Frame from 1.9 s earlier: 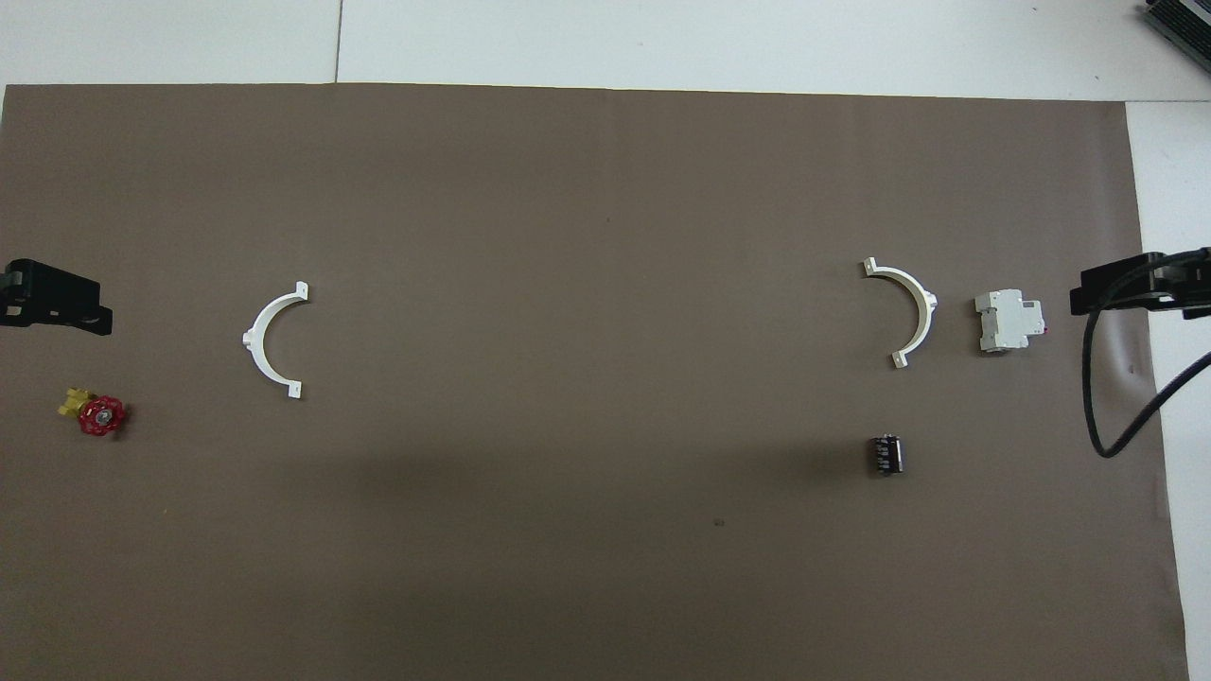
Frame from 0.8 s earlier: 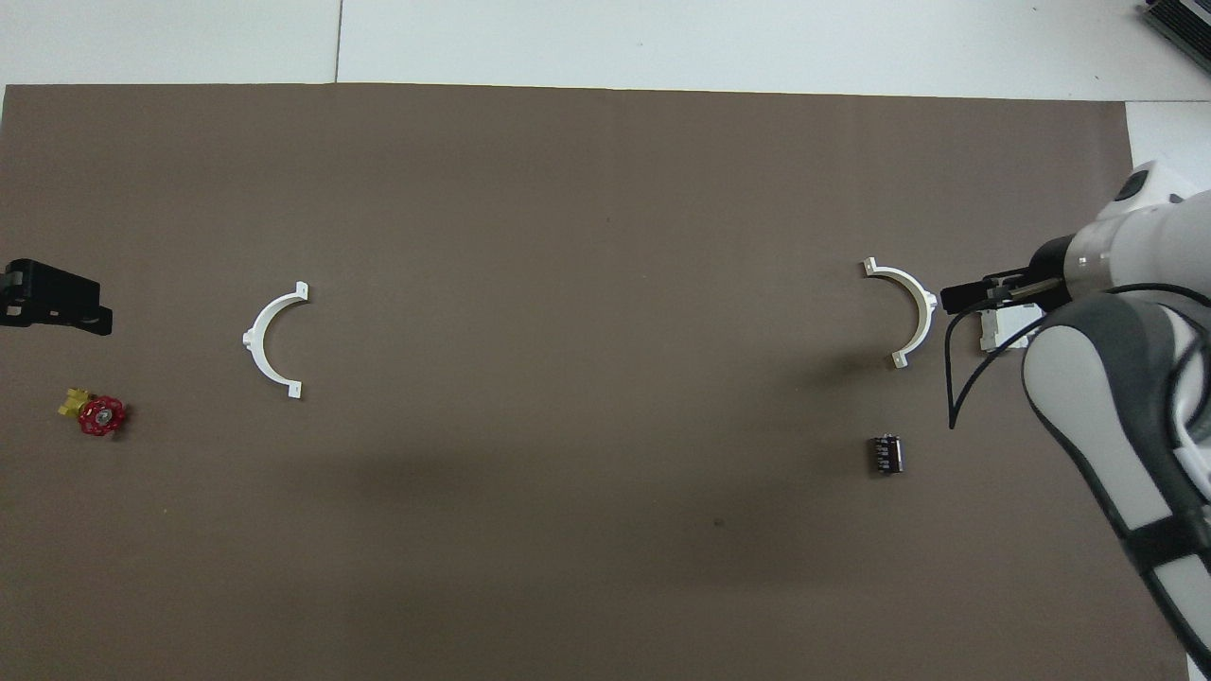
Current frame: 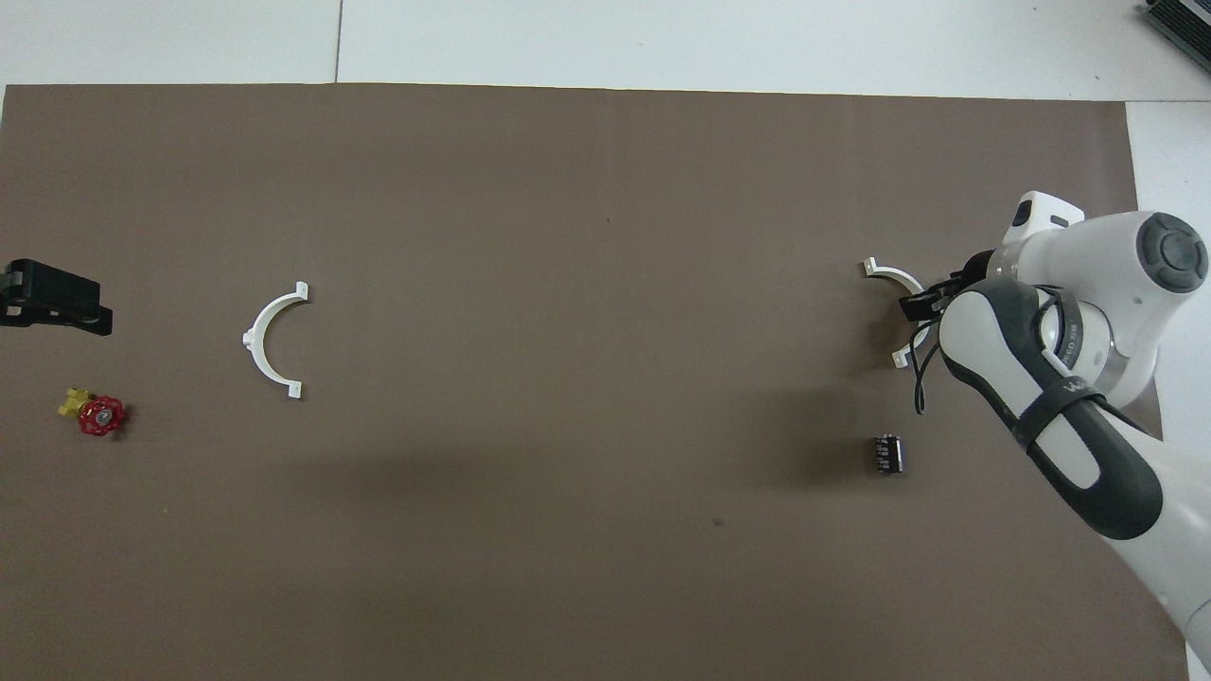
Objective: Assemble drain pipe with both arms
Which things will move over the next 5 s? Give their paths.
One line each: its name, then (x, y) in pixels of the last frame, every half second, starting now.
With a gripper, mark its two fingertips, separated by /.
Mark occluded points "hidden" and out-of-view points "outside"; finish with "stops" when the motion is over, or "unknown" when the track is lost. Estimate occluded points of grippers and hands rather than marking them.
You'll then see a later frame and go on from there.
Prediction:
white half-ring pipe clamp: (904, 310) (908, 305) (837, 279) (694, 303) (627, 345) (618, 362) (616, 369) stops
robot's right gripper: (955, 278)/(906, 303) (933, 283)/(921, 289) (870, 260)/(856, 263) (715, 297)/(700, 299) (657, 335)/(642, 338) (644, 354)/(630, 356) (644, 358)/(630, 360) (641, 359)/(627, 362) (677, 334)/(615, 344) (840, 289)/(762, 284) (1010, 322)/(926, 316)

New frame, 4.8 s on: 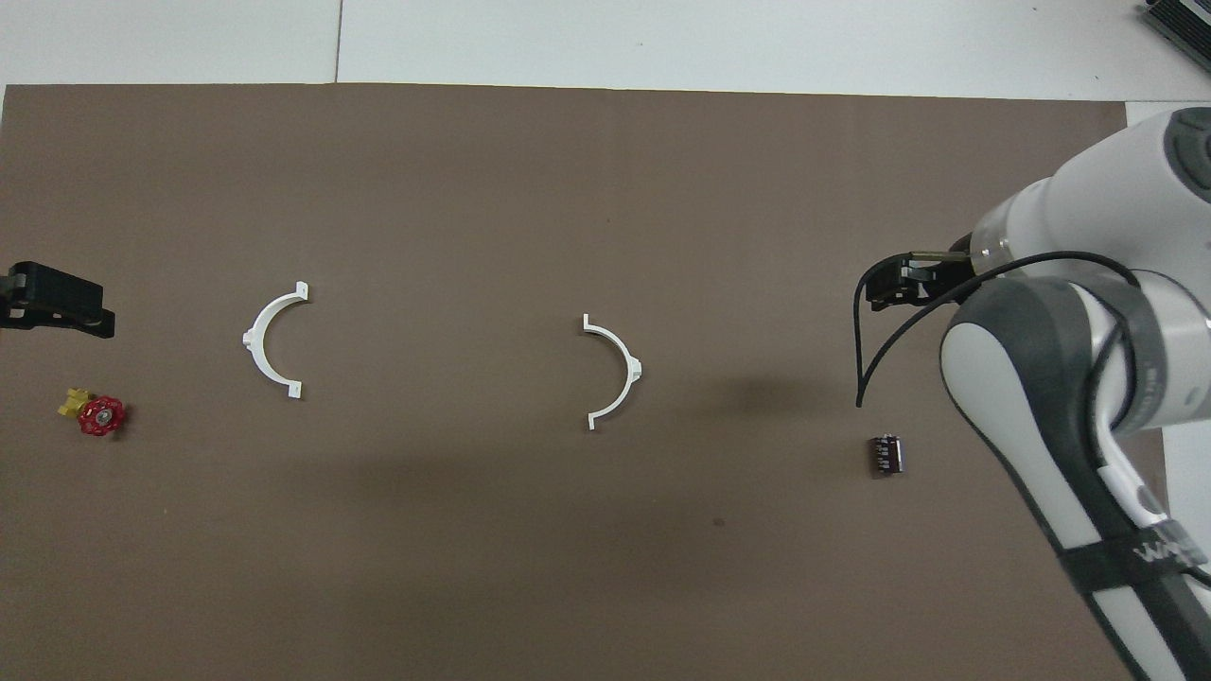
white half-ring pipe clamp: (276, 340) (276, 340) (276, 340) (276, 340) (276, 340) (301, 331) (382, 311) (439, 310) (474, 321) (520, 331) (534, 356)
robot's left gripper: (98, 324)/outside (169, 316)/(78, 333) (235, 326)/(162, 350) (267, 333)/(205, 366) (284, 339)/(232, 367) (280, 349)/(275, 351) (365, 315)/(361, 317) (447, 332)/(443, 335) (457, 338)/(452, 340) (512, 345)/(508, 348) (525, 374)/(521, 376)
robot's right gripper: (963, 310)/(881, 302) (1078, 328)/(993, 324) (1152, 331)/(1060, 329) (1209, 345)/(1105, 345) stops

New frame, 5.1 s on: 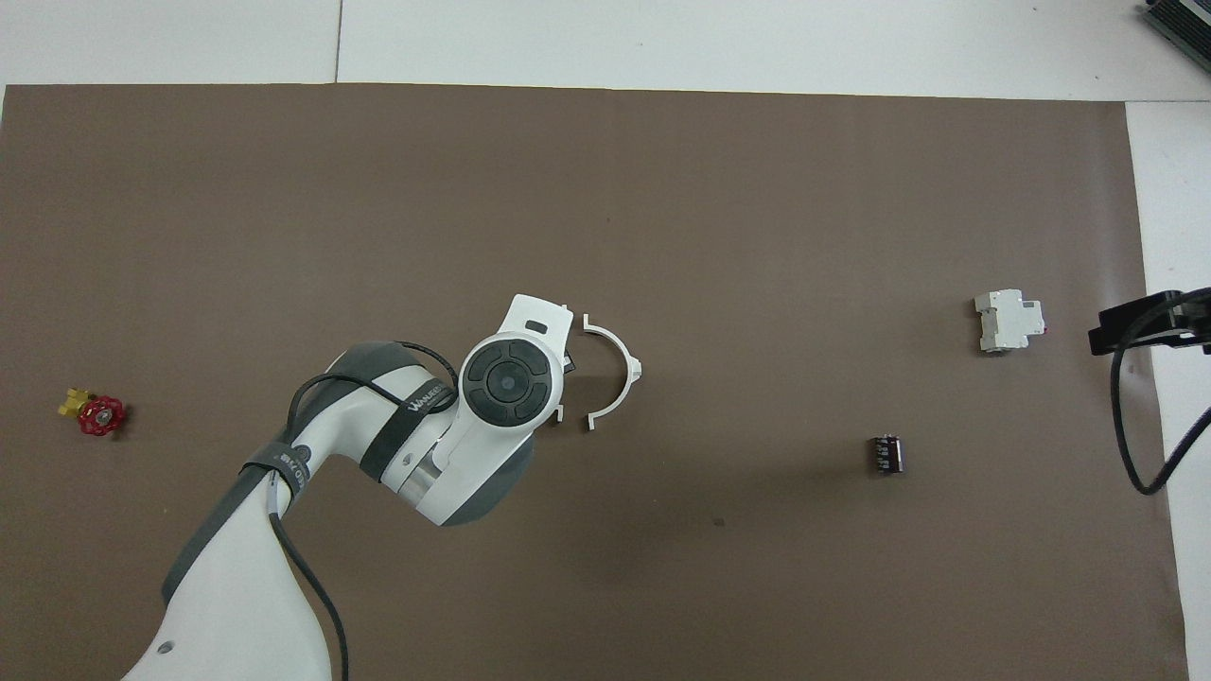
white half-ring pipe clamp: (536, 361) (541, 367) (548, 371) (557, 373) stops
robot's left gripper: (526, 376)/(521, 378) (537, 382)/(533, 385) (542, 388)/(538, 390) (549, 389)/(545, 392) (550, 389)/(546, 392) (569, 375)/(526, 403) (478, 319)/(404, 351) (235, 278)/(134, 283) (149, 306)/(36, 305) (134, 306)/(19, 307) (89, 319)/outside

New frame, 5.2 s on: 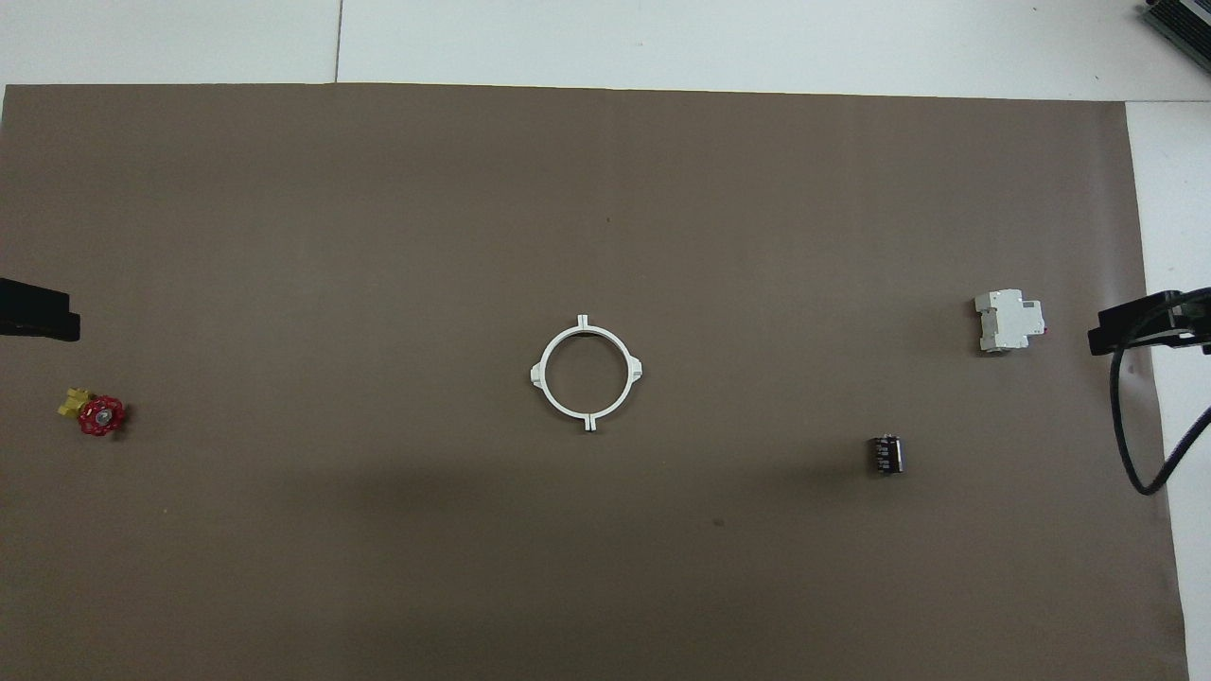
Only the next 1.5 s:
robot's left gripper: (62, 325)/outside (65, 347)/outside (79, 369)/outside (81, 369)/outside
robot's right gripper: (1206, 340)/(1100, 342) (1183, 333)/(1077, 338) (1194, 328)/(1087, 332) (1194, 328)/(1087, 332)

